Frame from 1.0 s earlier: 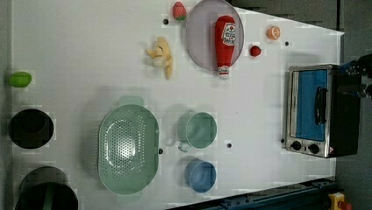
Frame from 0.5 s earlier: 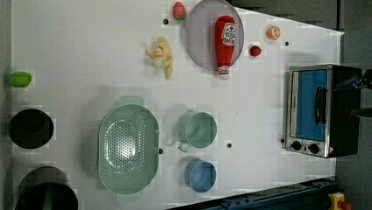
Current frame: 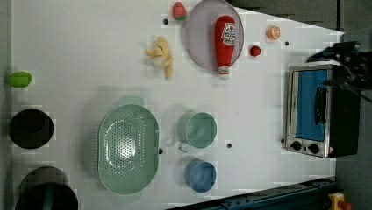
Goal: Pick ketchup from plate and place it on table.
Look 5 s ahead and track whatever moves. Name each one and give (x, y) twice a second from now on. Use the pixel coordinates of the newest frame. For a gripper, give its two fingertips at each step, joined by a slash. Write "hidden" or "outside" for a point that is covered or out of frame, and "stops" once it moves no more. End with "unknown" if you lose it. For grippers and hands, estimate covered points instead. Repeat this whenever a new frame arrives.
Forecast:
red plush ketchup bottle: (225, 45) (225, 45) (225, 45) (225, 45) (225, 45) (224, 43) (226, 42) (251, 38) (290, 51) (294, 79) (260, 113)
black robot gripper: (306, 61)/(323, 83) (267, 62)/(287, 75) (241, 52)/(262, 60) (225, 46)/(245, 52) (213, 48)/(233, 52) (217, 41)/(230, 44) (219, 40)/(231, 44) (242, 35)/(255, 39) (281, 46)/(293, 52) (286, 74)/(298, 81) (253, 108)/(265, 112)

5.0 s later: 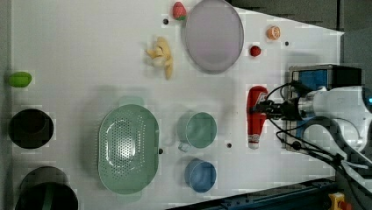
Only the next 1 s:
red plush ketchup bottle: (257, 115) (244, 118) (239, 119)
black robot gripper: (250, 110)/(262, 114) (245, 109)/(262, 115) (280, 94)/(294, 108)

